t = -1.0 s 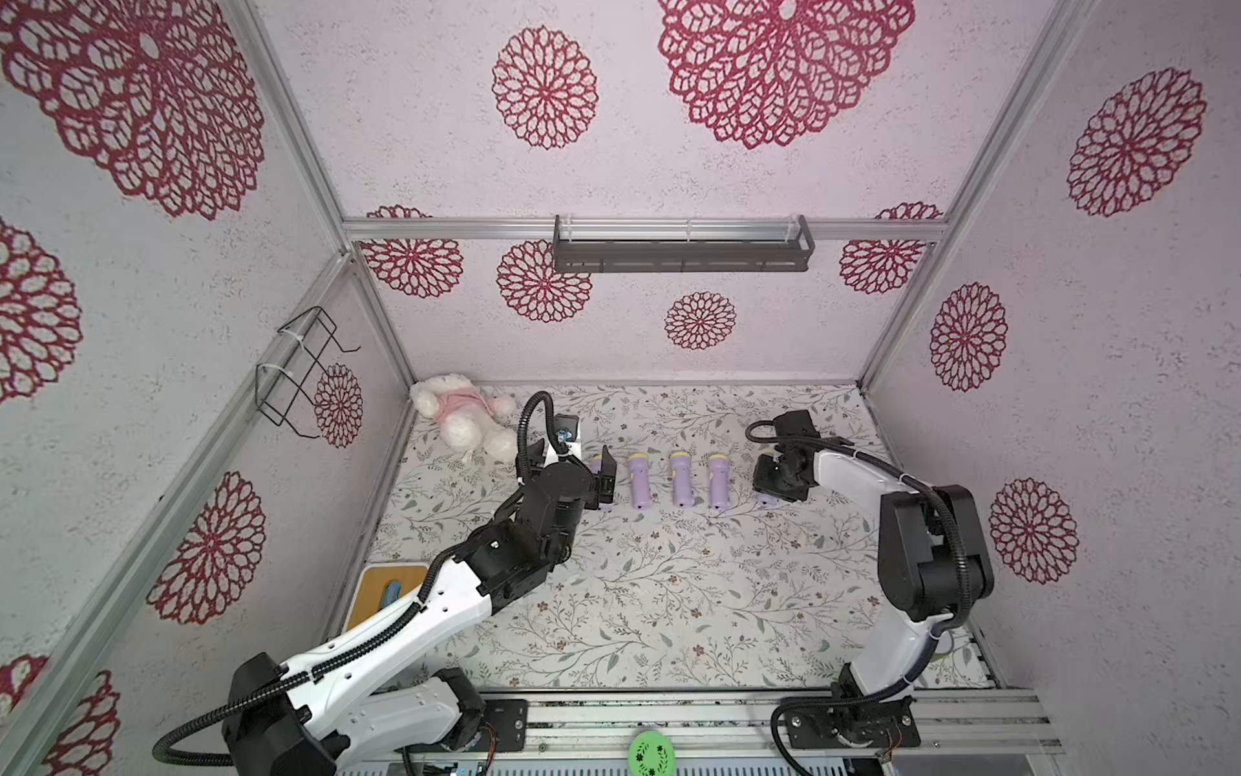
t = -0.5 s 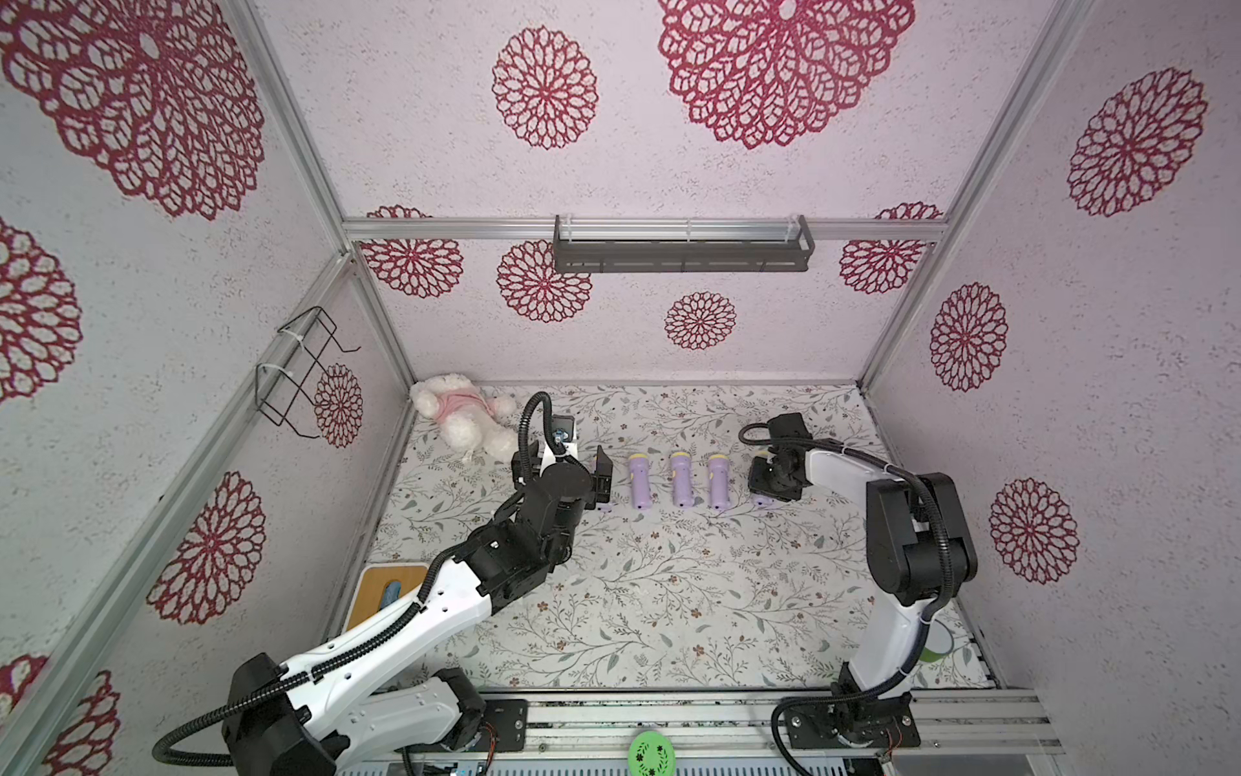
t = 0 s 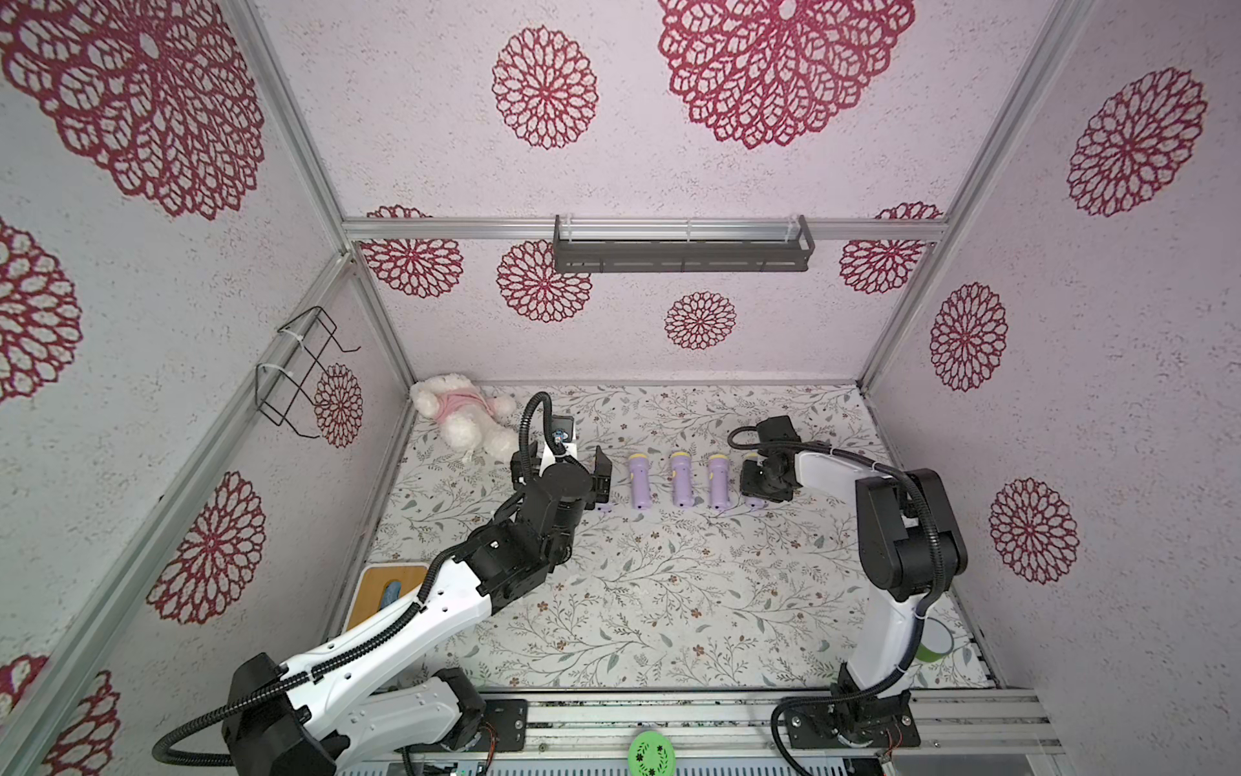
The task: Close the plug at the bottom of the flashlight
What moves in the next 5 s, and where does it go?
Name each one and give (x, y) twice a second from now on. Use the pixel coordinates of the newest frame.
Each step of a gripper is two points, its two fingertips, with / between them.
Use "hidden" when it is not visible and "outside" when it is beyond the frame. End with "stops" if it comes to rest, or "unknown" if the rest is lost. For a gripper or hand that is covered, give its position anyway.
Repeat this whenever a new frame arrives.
robot's left gripper: (538, 445)/(596, 449) (538, 445)/(596, 449) (537, 445)/(595, 449) (538, 445)/(596, 449) (537, 445)/(595, 449) (537, 445)/(595, 449) (535, 445)/(594, 449) (525, 444)/(581, 442) (489, 442)/(543, 428) (460, 452)/(509, 431) (417, 481)/(463, 457)
robot's right gripper: (744, 487)/(761, 490) (742, 486)/(759, 489) (742, 486)/(759, 489) (737, 487)/(763, 492) (736, 486)/(767, 491) (736, 477)/(774, 484) (742, 458)/(789, 468) (762, 422)/(810, 435) (800, 435)/(853, 449) (814, 459)/(869, 474) (824, 484)/(876, 501)

